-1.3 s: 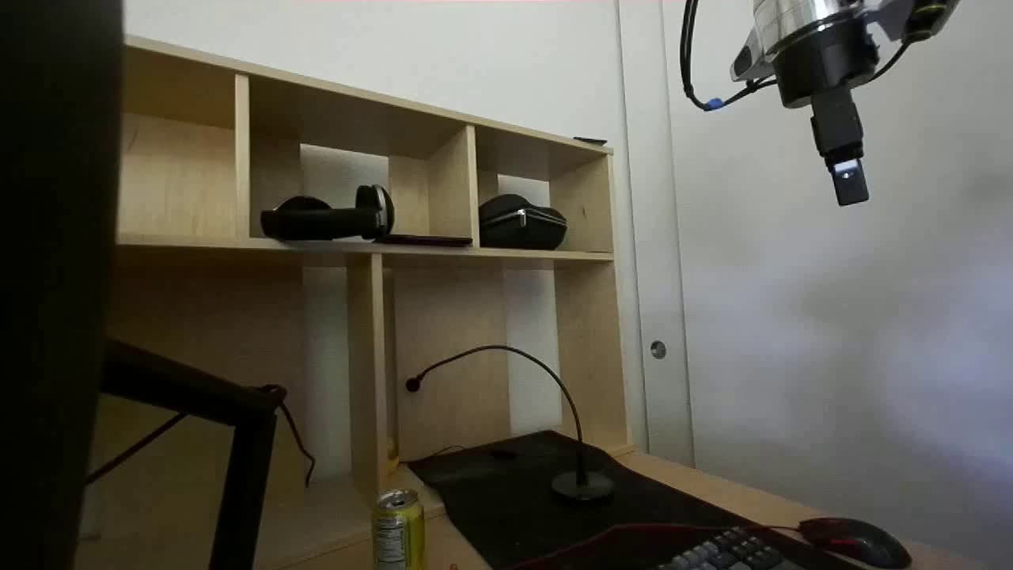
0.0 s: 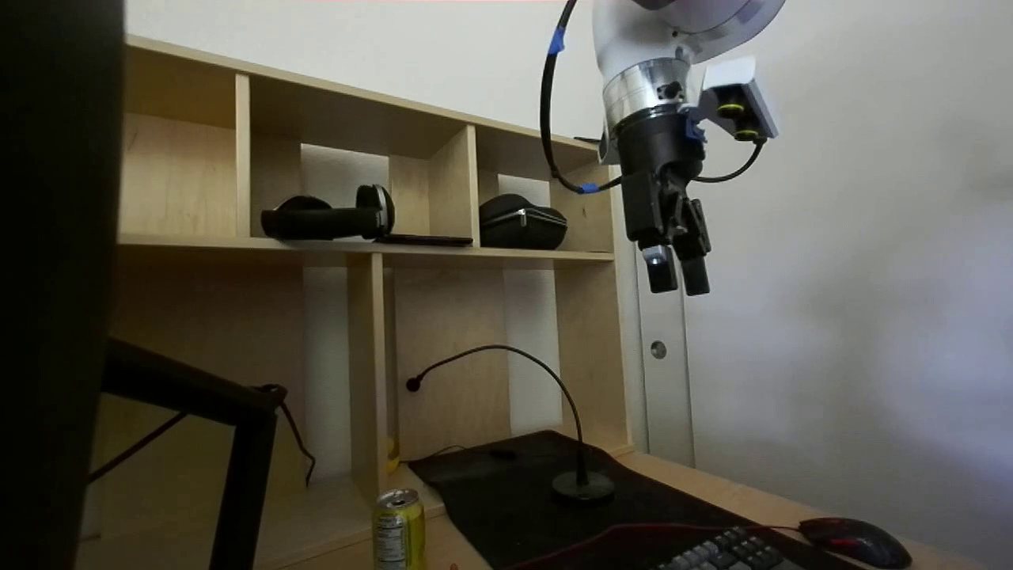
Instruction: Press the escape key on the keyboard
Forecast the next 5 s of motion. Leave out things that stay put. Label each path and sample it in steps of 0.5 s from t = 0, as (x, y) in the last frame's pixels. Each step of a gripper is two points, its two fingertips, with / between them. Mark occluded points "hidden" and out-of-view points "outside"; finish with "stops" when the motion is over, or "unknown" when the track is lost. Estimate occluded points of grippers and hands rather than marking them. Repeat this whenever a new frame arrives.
gripper: (694, 294)/(666, 292) (677, 291)/(671, 289) (664, 294)/(670, 285) (620, 280)/(645, 283) (604, 282)/(637, 283) (576, 412)/(607, 421) (569, 447)/(594, 460) (547, 523)/(563, 550) (548, 538)/(566, 568) (534, 564)/outside (533, 562)/outside

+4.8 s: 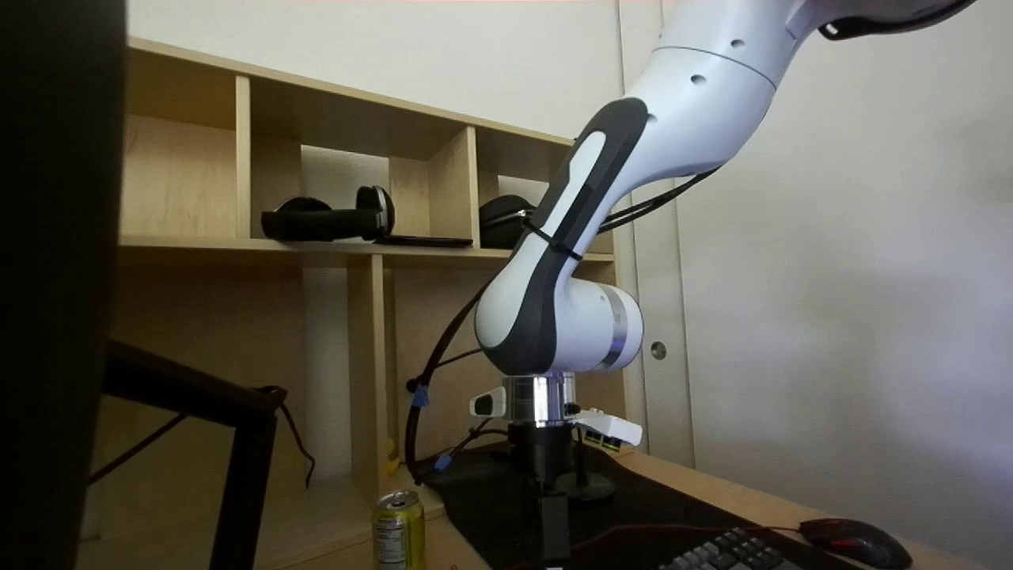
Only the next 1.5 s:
gripper: (535, 564)/outside (532, 562)/outside outside outside

